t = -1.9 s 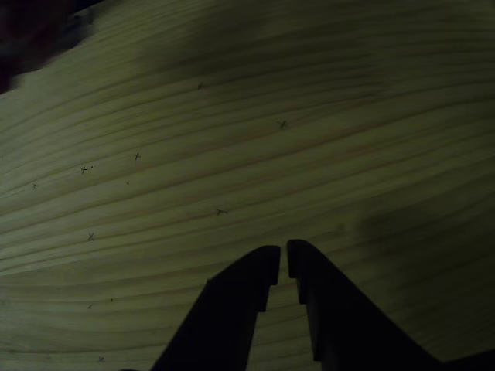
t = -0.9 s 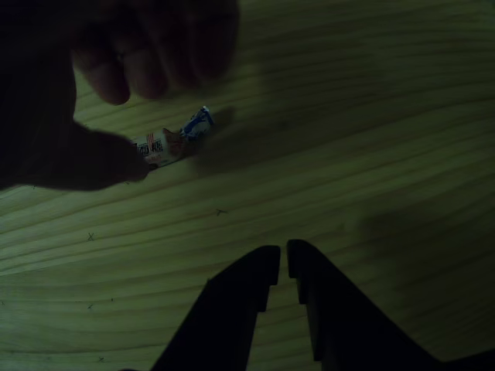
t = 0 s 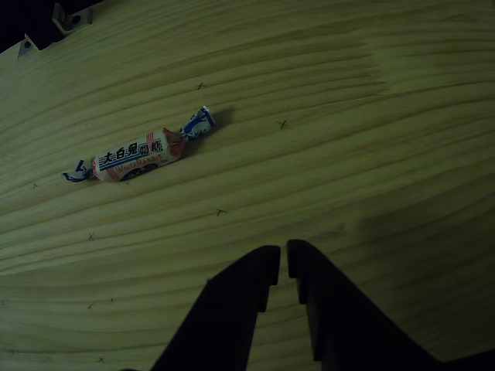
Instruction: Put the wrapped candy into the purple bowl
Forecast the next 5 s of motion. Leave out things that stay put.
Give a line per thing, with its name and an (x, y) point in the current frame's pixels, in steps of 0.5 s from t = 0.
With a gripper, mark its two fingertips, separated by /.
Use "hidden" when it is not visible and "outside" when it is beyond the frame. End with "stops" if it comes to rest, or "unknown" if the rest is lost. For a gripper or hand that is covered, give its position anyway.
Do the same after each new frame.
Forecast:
White Rabbit wrapped candy: (138, 155) (137, 155) (131, 158) (126, 173) (143, 202) (153, 204) (160, 183) (194, 195) (228, 207) (238, 217) (231, 226)
black robot gripper: (275, 248)/(292, 243) (272, 248)/(292, 243) (275, 248)/(292, 243) (275, 248)/(292, 243) (275, 248)/(292, 243) (275, 248)/(292, 243) (261, 247)/(292, 243) (225, 246)/(292, 242) (190, 244)/(292, 242) (173, 244)/(292, 242) (167, 244)/(292, 242)

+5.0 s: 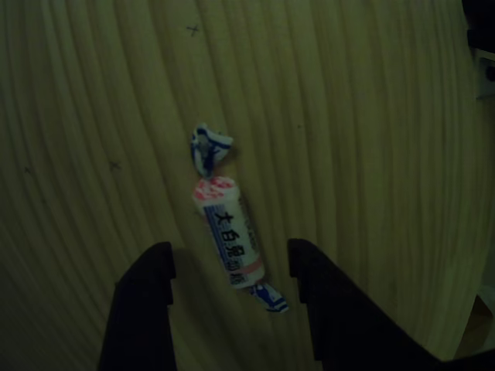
White Rabbit wrapped candy: (231, 226) (262, 237) (269, 230) (268, 242) (267, 247) (266, 249) (266, 250) (266, 250) (266, 248) (266, 248) (232, 246)
black robot gripper: (167, 244)/(292, 242) (235, 243)/(292, 242) (267, 247)/(292, 242) (246, 245)/(293, 242) (238, 245)/(293, 243) (238, 247)/(293, 244) (237, 248)/(292, 246) (237, 247)/(292, 245) (237, 247)/(293, 244) (238, 246)/(293, 243) (250, 248)/(293, 246)

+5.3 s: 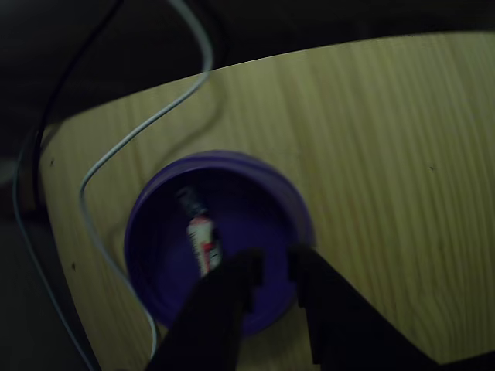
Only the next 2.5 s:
White Rabbit wrapped candy: (206, 244) (65, 244) hidden hidden hidden hidden
black robot gripper: (258, 250)/(292, 247) (275, 250)/(292, 245) stops

